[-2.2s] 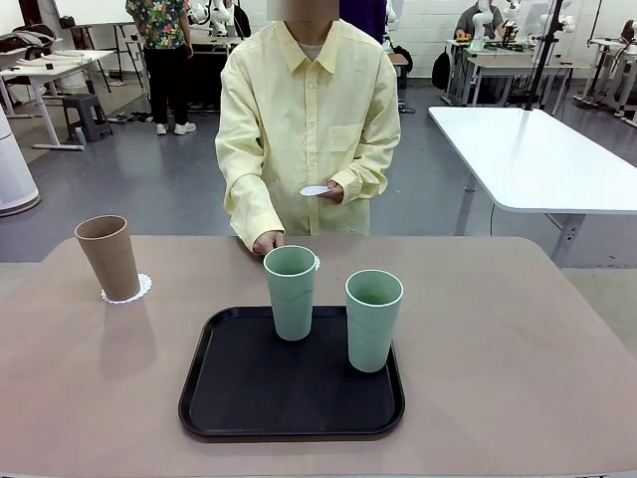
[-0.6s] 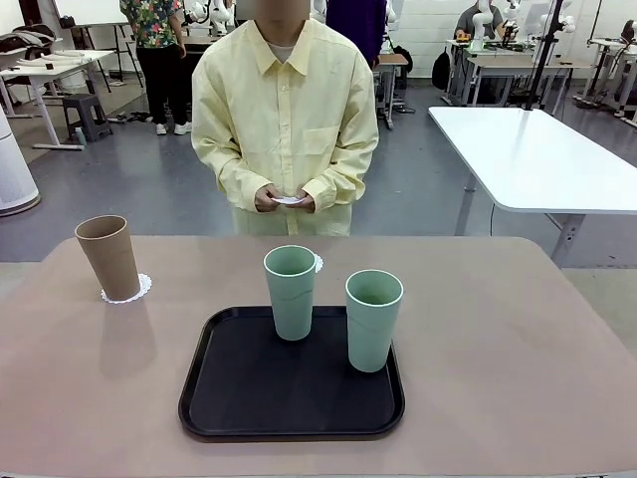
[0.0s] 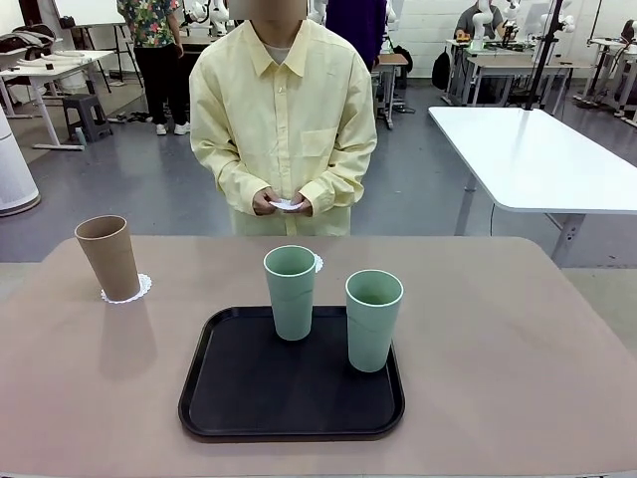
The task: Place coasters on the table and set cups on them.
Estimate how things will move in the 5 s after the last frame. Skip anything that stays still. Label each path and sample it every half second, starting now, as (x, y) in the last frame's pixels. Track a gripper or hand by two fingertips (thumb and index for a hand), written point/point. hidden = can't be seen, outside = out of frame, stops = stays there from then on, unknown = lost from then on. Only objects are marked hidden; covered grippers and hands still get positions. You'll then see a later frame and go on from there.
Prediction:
white paper coaster: (286, 204) (293, 203) (301, 201) stops
hand on the left: (280, 200)/(278, 207) (284, 201)/(284, 208) (289, 200)/(292, 206) stops
hand on the right: (293, 201)/(285, 210) (300, 201)/(292, 209) (308, 199)/(300, 206) (310, 197)/(302, 205) stops
robot's left gripper: outside outside (35, 230)/(48, 200) (91, 274)/(102, 239) (98, 275)/(108, 242) (108, 268)/(120, 235) (190, 267)/(202, 234) (216, 277)/(226, 246) (215, 277)/(225, 246) (220, 283)/(229, 252) (238, 304)/(244, 272)

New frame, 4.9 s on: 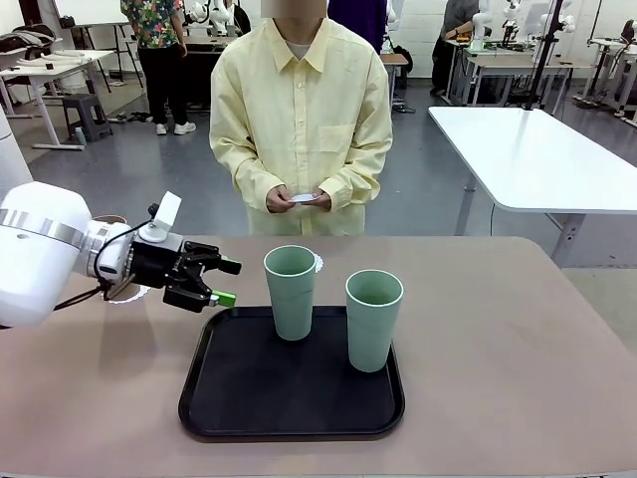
green plastic cup: (291, 293) (291, 293) (291, 293) (291, 293) (293, 293) (295, 293) (298, 294) (297, 295) (295, 284) (305, 230) (307, 192)
robot's left gripper: (235, 301)/(241, 270) (250, 309)/(253, 276) (269, 310)/(271, 279) (275, 315)/(278, 283) (284, 323)/(287, 291) (293, 327)/(296, 295) (305, 325)/(308, 301) (307, 318)/(309, 305) (296, 320)/(305, 294) (302, 261)/(316, 242) (298, 218)/(319, 207)

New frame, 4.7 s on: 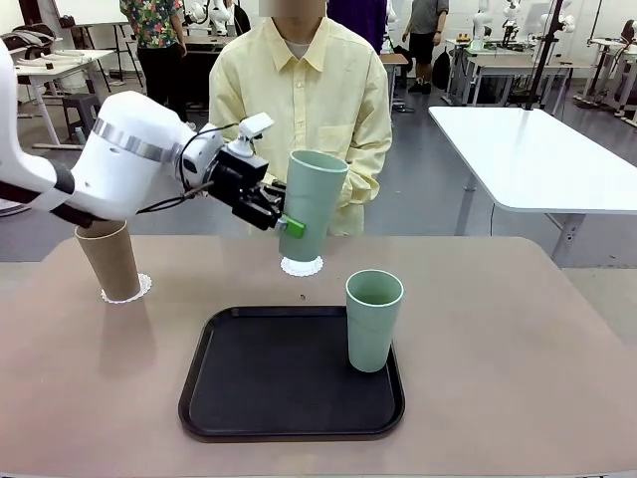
green plastic cup: (311, 204) (305, 183) (301, 183) (299, 184) (292, 190) (310, 192) (316, 177) (319, 171) (316, 171) (304, 174) (305, 183)
robot's left gripper: (304, 237)/(320, 222) (291, 211)/(316, 202) (286, 211)/(313, 204) (280, 210)/(313, 204) (273, 215)/(312, 208) (299, 220)/(331, 209) (306, 202)/(331, 187) (309, 195)/(330, 180) (307, 197)/(329, 183) (295, 199)/(314, 185) (296, 208)/(314, 195)

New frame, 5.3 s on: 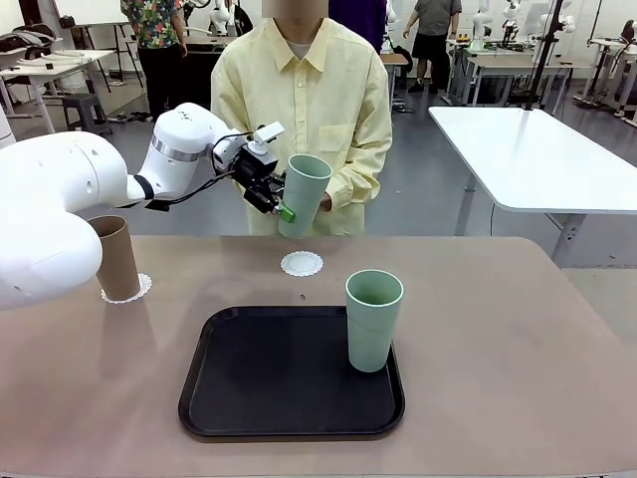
green plastic cup: (304, 195) (302, 202) (302, 203) (302, 205) (305, 207) (312, 203) (326, 185) (332, 175) (317, 181) (305, 201) (305, 200)
robot's left gripper: (294, 219)/(313, 207) (292, 225)/(311, 214) (292, 227)/(311, 215) (292, 227)/(311, 216) (296, 232)/(315, 219) (301, 227)/(320, 212) (322, 209)/(332, 194) (330, 196)/(333, 181) (316, 203)/(317, 189) (301, 233)/(301, 216) (306, 222)/(305, 206)

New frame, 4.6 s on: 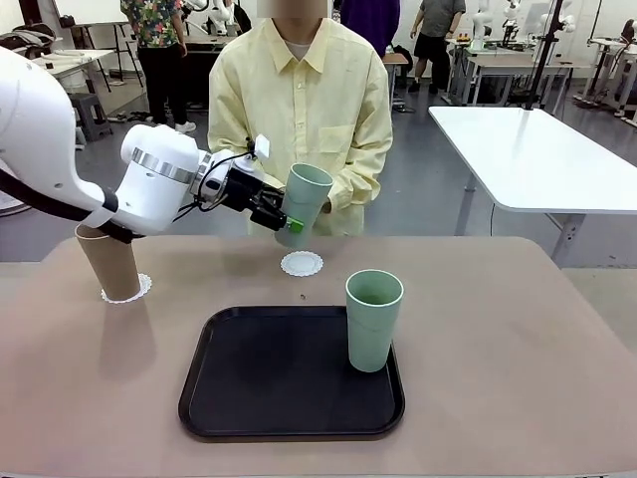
green plastic cup: (303, 205) (306, 199) (303, 195) (298, 212) (297, 221) (298, 220) (300, 220) (300, 221) (300, 223) (303, 231) (304, 233)
robot's left gripper: (302, 230)/(302, 213) (306, 222)/(305, 206) (311, 214)/(299, 201) (308, 234)/(295, 220) (305, 236)/(295, 222) (313, 235)/(301, 222) (314, 238)/(300, 223) (311, 244)/(297, 228) (313, 243)/(298, 227) (317, 252)/(303, 236) (317, 253)/(303, 237)

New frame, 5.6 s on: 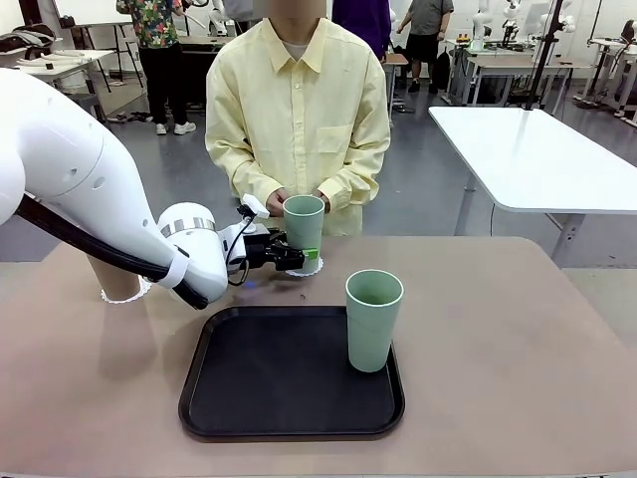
robot's left gripper: (317, 254)/(302, 237) (316, 255)/(300, 236) (311, 258)/(295, 238) (303, 261)/(287, 242) (280, 267)/(264, 245) (250, 262)/(236, 231) (204, 275)/(198, 237) (140, 249)/(143, 209) stops

